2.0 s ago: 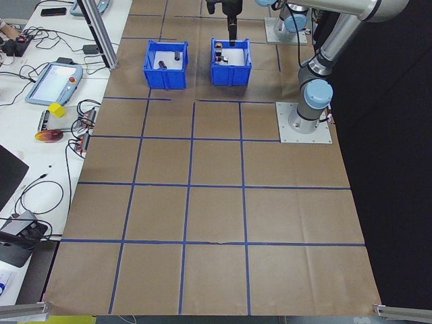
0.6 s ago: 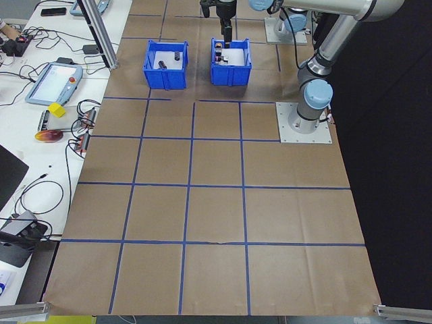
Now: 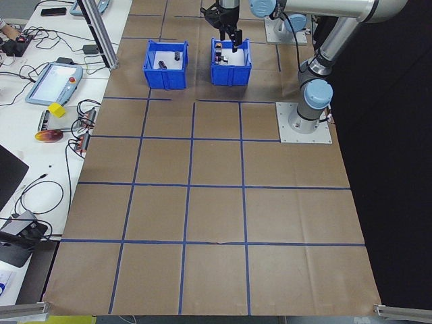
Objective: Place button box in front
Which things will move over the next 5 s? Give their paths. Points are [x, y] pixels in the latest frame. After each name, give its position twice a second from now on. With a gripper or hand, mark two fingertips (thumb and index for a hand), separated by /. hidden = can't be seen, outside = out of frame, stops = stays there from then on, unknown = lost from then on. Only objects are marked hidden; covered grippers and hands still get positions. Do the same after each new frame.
blue bin with buttons: [231, 62] [231, 62] [231, 62] [231, 62] [231, 62] [231, 62] [231, 62] [230, 62] [227, 63] [223, 63] [217, 65]
blue bin with dark cylinders: [166, 65] [166, 65] [166, 65] [166, 65] [166, 65] [166, 65] [166, 65] [166, 65] [164, 63] [160, 61] [154, 38]
left gripper: outside outside outside outside outside [169, 34]/[187, 35] [169, 49]/[186, 50] [176, 61]/[192, 62] [177, 60]/[188, 60] [176, 53]/[180, 53] [169, 31]/[173, 31]
right gripper: [235, 51]/[222, 40] [247, 51]/[232, 44] [260, 51]/[242, 47] [262, 52]/[244, 50] [259, 53]/[241, 53] [257, 55]/[239, 56] [255, 56]/[242, 57] [250, 57]/[244, 57] [247, 58]/[243, 58] [244, 59]/[240, 59] [239, 61]/[235, 61]

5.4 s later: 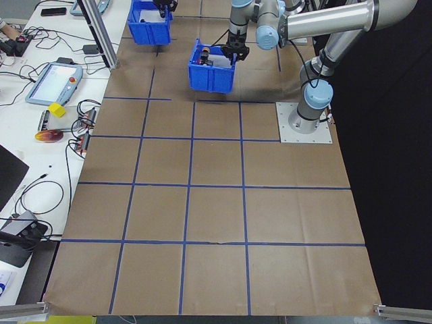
blue bin with buttons: [212, 67] [190, 65] [180, 63] [169, 61] stops
blue bin with dark cylinders: [150, 20] [158, 6] hidden hidden hidden hidden [210, 12] [216, 25] [222, 38] [225, 47] [226, 55]
left gripper: [164, 14]/[168, 14] outside outside outside outside outside outside outside [240, 30]/[244, 31] [240, 37]/[245, 38] [240, 45]/[246, 46]
right gripper: [235, 63]/[231, 63] [213, 60]/[209, 60] [201, 58]/[197, 58] [189, 56]/[185, 56] [190, 51]/[181, 49] [194, 44]/[179, 40] [198, 39]/[183, 34] [201, 37]/[193, 32] [204, 35]/[204, 29] [207, 38]/[208, 32] [210, 42]/[211, 36]
human hand: [19, 34]/[18, 39] [19, 34]/[18, 39] [19, 34]/[18, 39] [19, 34]/[18, 39] [19, 34]/[18, 39] [19, 34]/[18, 39] [17, 35]/[16, 40] [14, 37]/[12, 41] [11, 38]/[9, 42] stops

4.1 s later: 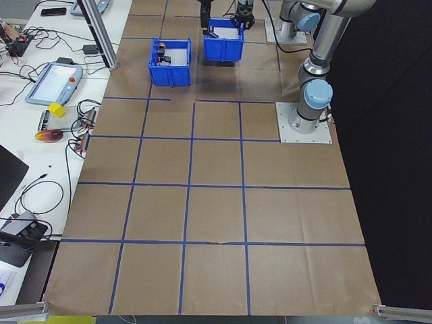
blue bin with dark cylinders: [223, 40] [225, 48] [226, 56] stops
left gripper: [240, 30]/[244, 31] [240, 38]/[245, 39] [240, 46]/[246, 47] outside outside outside outside outside outside outside outside
right gripper: [205, 34]/[205, 28] [208, 39]/[208, 32] [210, 43]/[211, 36] stops
human hand: [10, 38]/[8, 43] [10, 38]/[8, 42] [10, 38]/[8, 42] [13, 37]/[11, 41] [15, 36]/[14, 40] [18, 34]/[16, 39] stops

